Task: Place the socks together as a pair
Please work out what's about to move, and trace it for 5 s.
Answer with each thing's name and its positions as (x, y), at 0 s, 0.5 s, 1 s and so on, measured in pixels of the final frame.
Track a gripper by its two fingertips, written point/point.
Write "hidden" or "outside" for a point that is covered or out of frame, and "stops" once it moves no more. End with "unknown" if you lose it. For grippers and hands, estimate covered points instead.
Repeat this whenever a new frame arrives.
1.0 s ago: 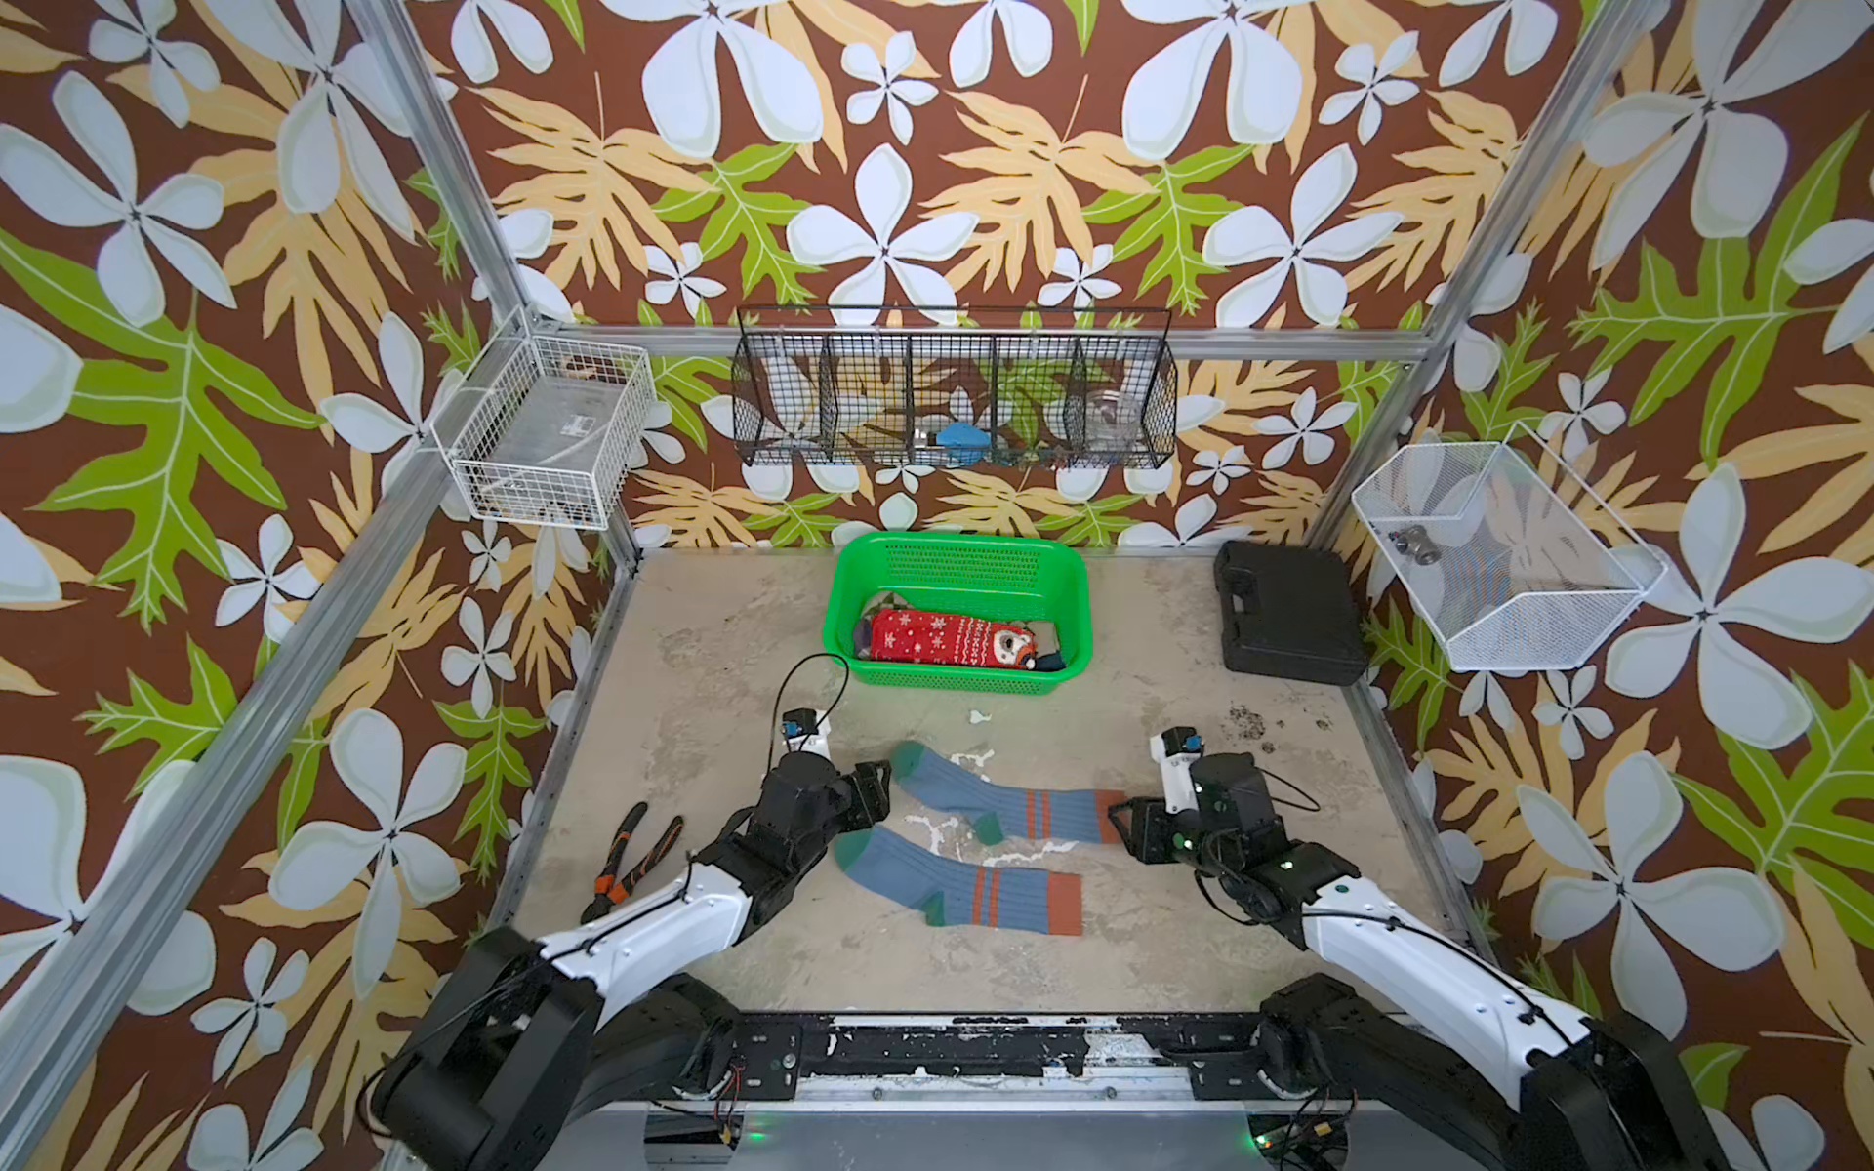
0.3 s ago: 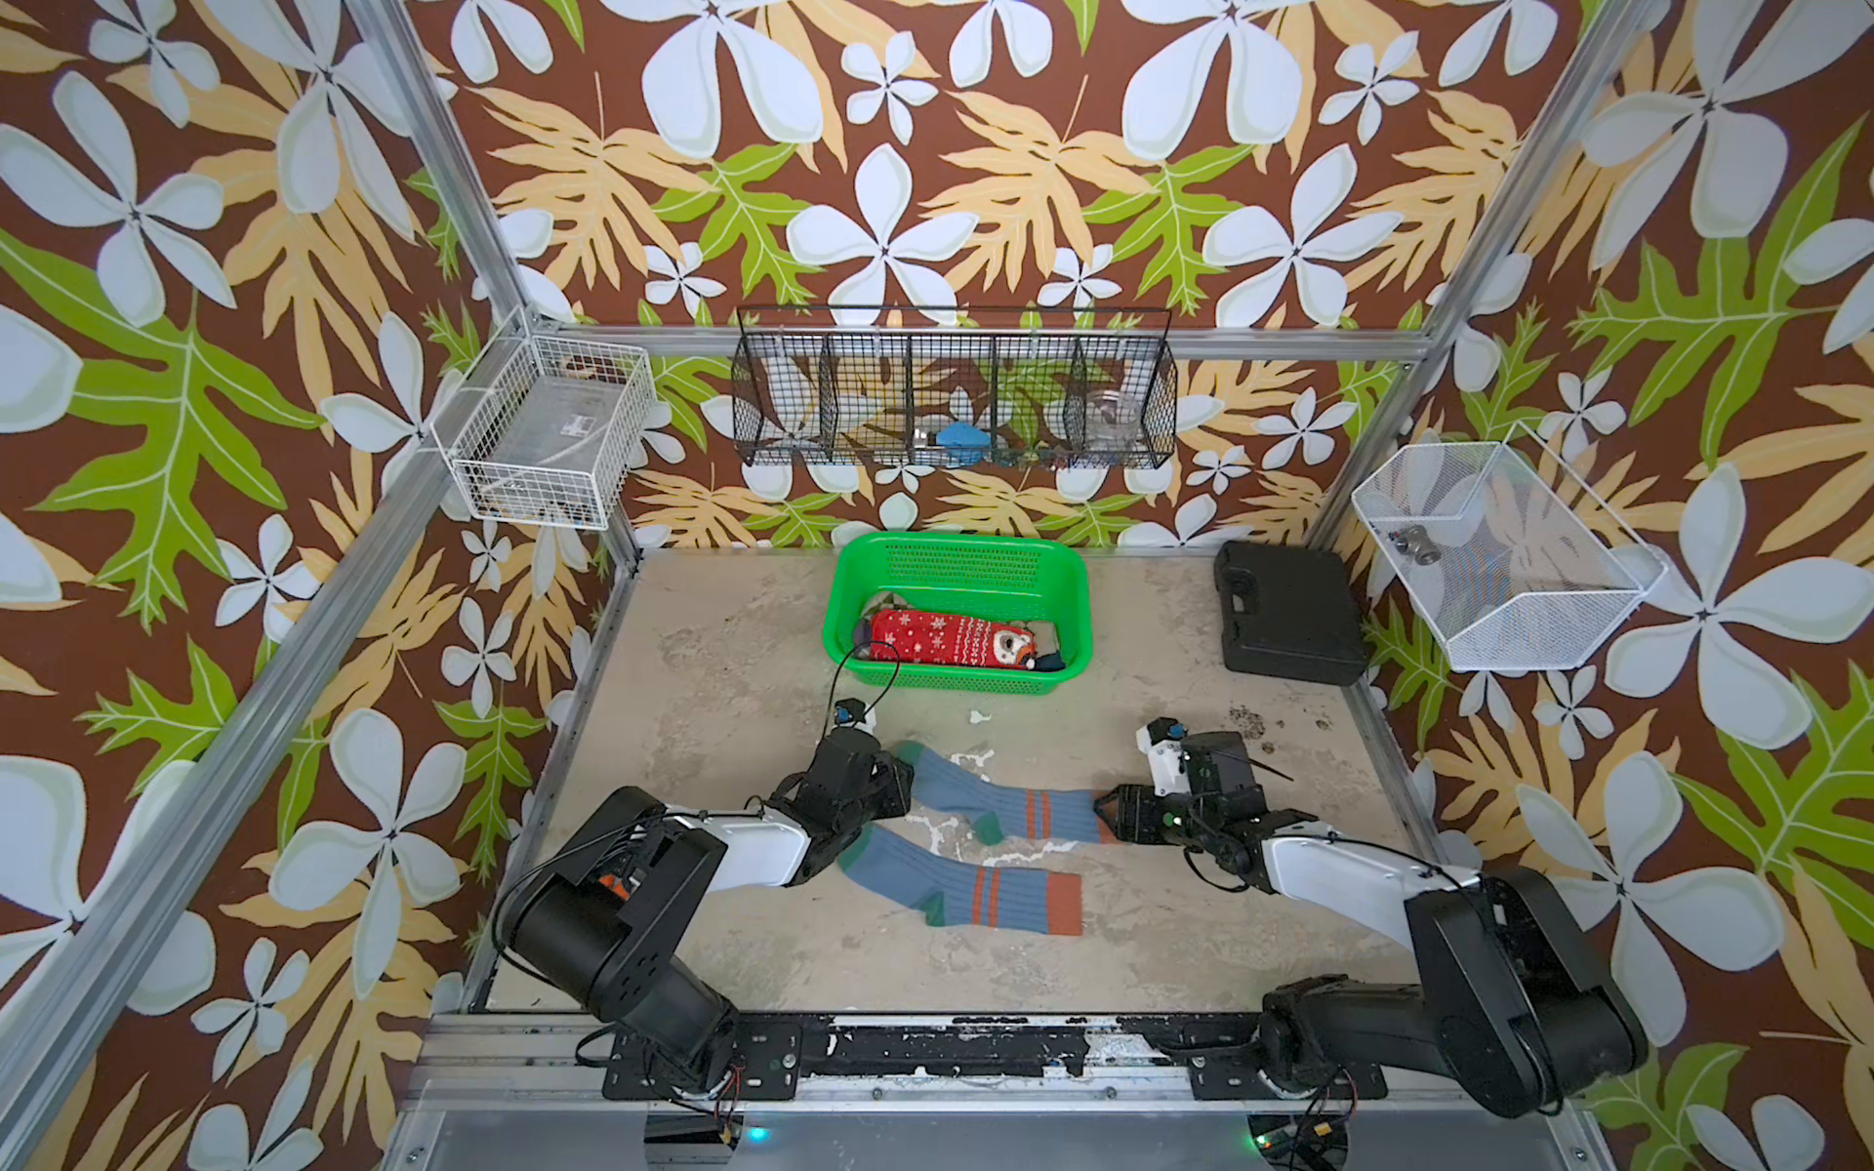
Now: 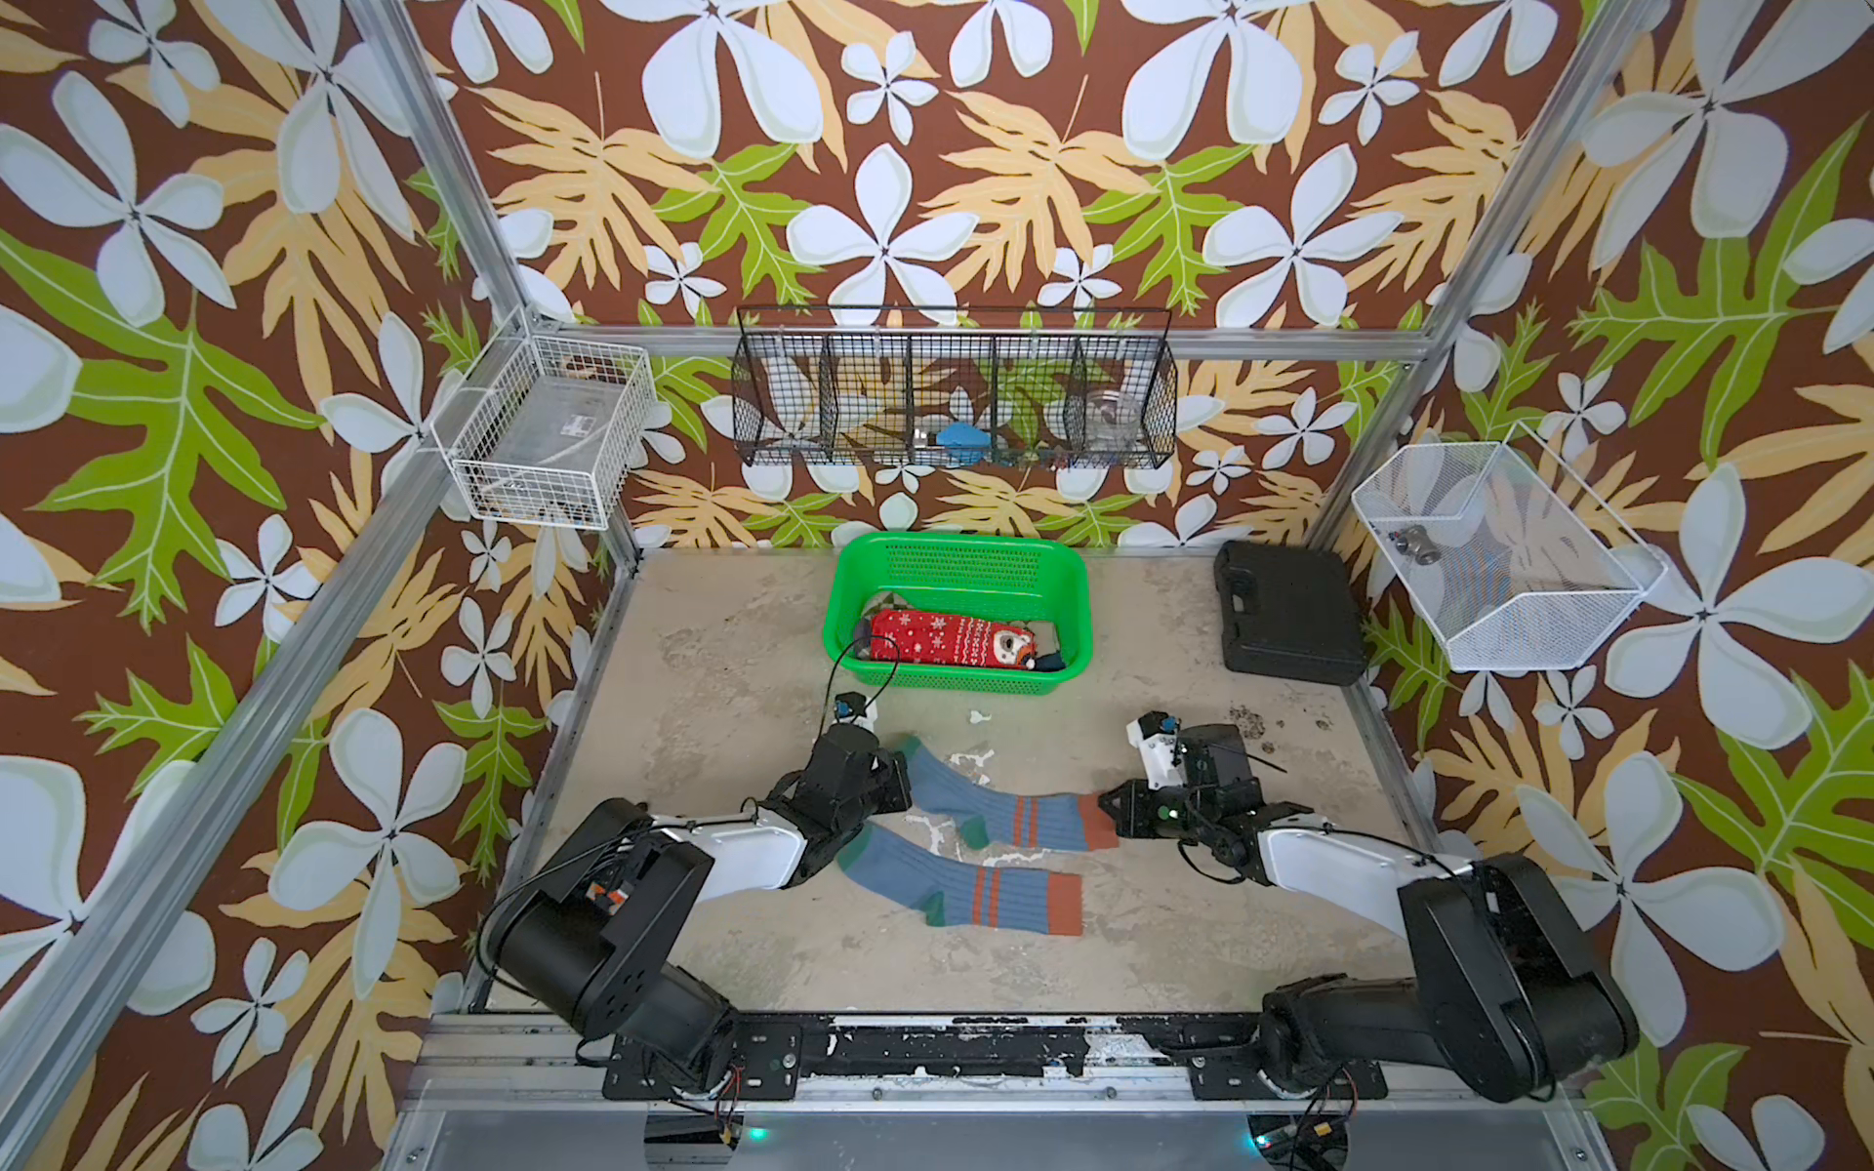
blue sock with orange cuff: (995, 808) (976, 828) (972, 854) (974, 875) (970, 873) (967, 883) (956, 876) (955, 878) (955, 882) (958, 856) (971, 749)
blue sock with orange cuff: (957, 887) (957, 887) (957, 887) (957, 887) (957, 887) (957, 887) (957, 887) (957, 887) (957, 887) (960, 859) (971, 754)
robot's left gripper: (903, 764)/(905, 764) (889, 757)/(892, 757) (867, 789)/(869, 788) (867, 818)/(869, 817) (879, 808)/(881, 808) (860, 834)/(862, 834) (842, 819)/(844, 819) (812, 839)/(854, 828) (825, 857)/(866, 848) (856, 855)/(858, 855) (888, 735)/(892, 735)
robot's right gripper: (1100, 802)/(1101, 802) (1085, 809)/(1085, 809) (1082, 853)/(1082, 853) (1083, 880)/(1083, 880) (1082, 873)/(1083, 873) (1080, 887)/(1080, 887) (1075, 871)/(1075, 871) (1074, 880)/(1093, 878) (1072, 904)/(1093, 902) (1066, 900)/(1066, 900) (1050, 746)/(1050, 746)

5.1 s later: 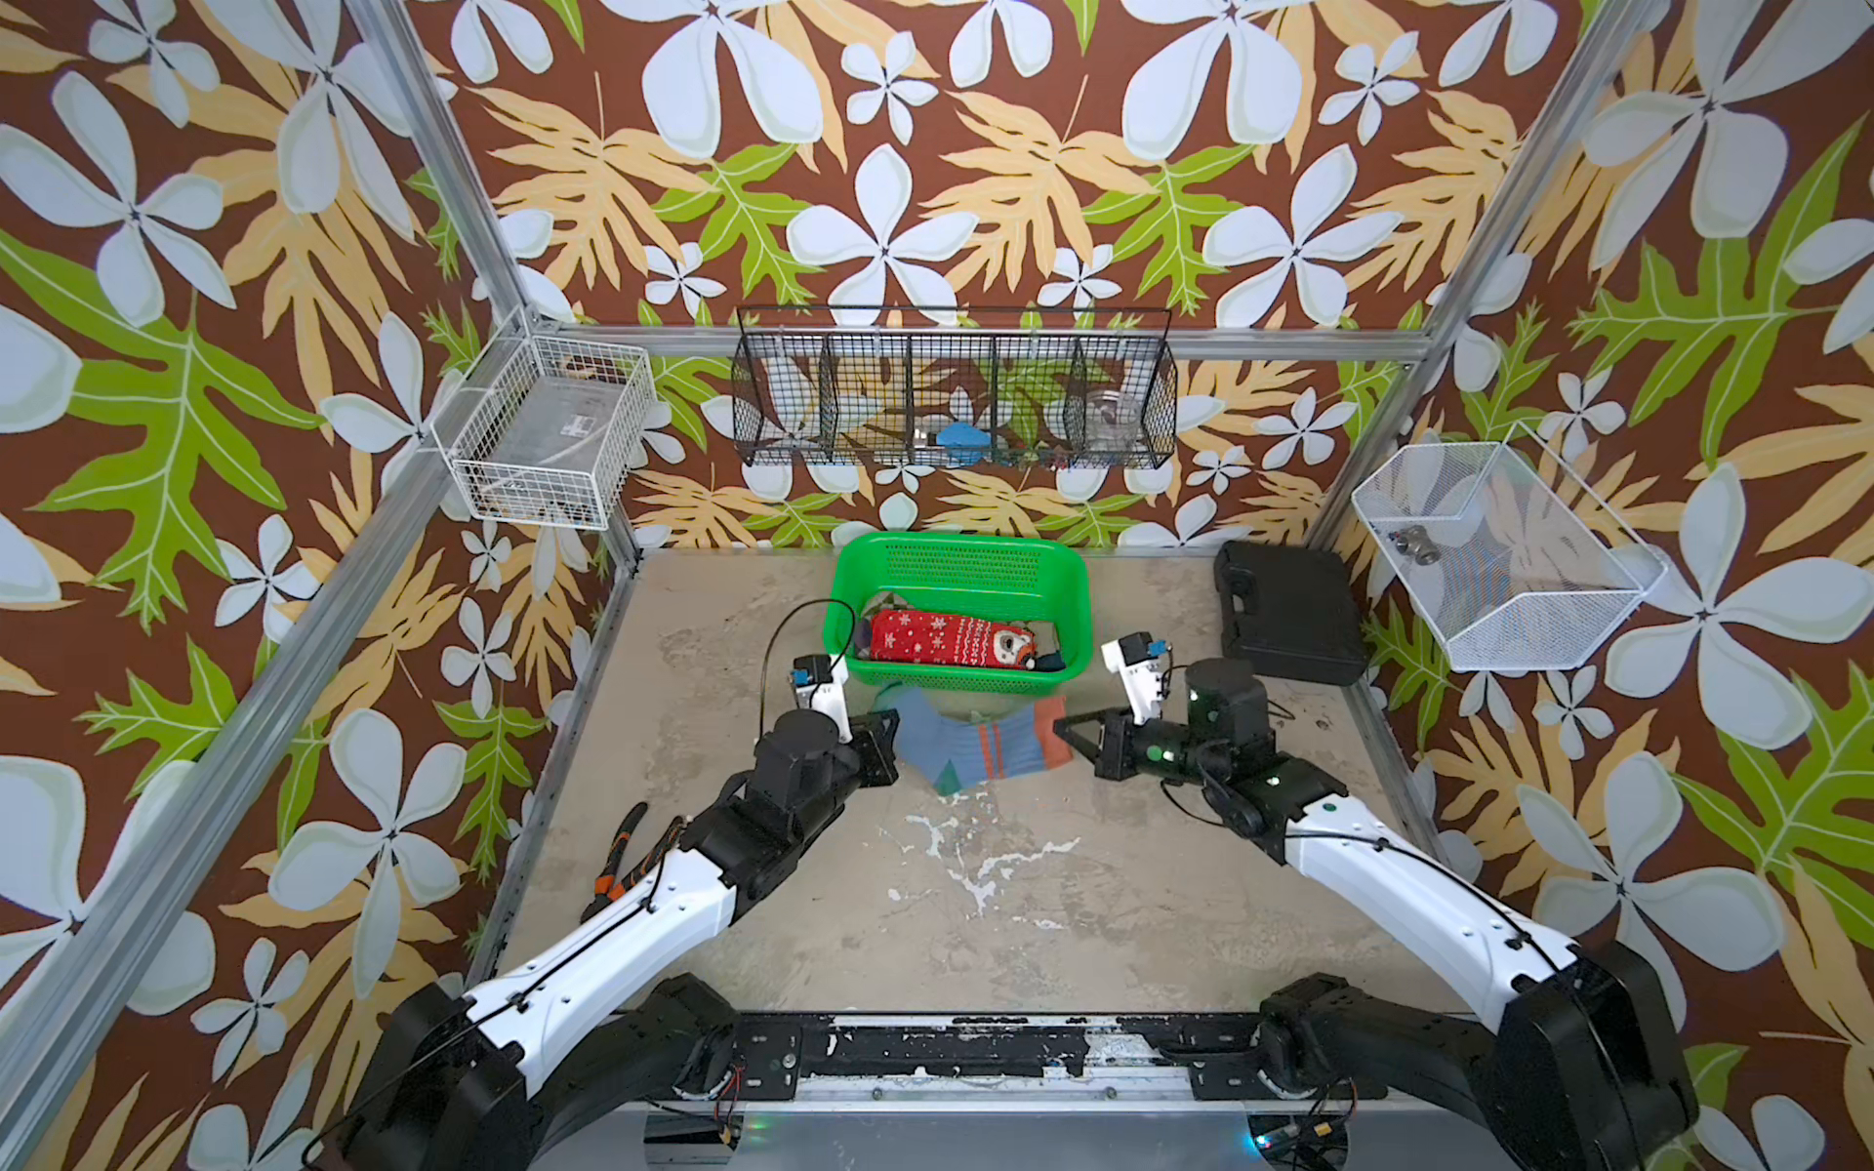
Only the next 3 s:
blue sock with orange cuff: (972, 735) (955, 609) stops
blue sock with orange cuff: (972, 741) (955, 615) stops
robot's left gripper: (893, 715)/(896, 714) (869, 587)/(872, 586) (863, 602)/(866, 601) (850, 593)/(890, 584) (735, 653)/(801, 637) (681, 735)/(755, 716) (703, 719)/(777, 710)
robot's right gripper: (1055, 726)/(1055, 726) (1044, 589)/(1044, 589) (1036, 590)/(1037, 590) (1045, 599)/(1064, 599) (1133, 643)/(1203, 637) (1189, 701)/(1259, 704) (1203, 715)/(1276, 721)

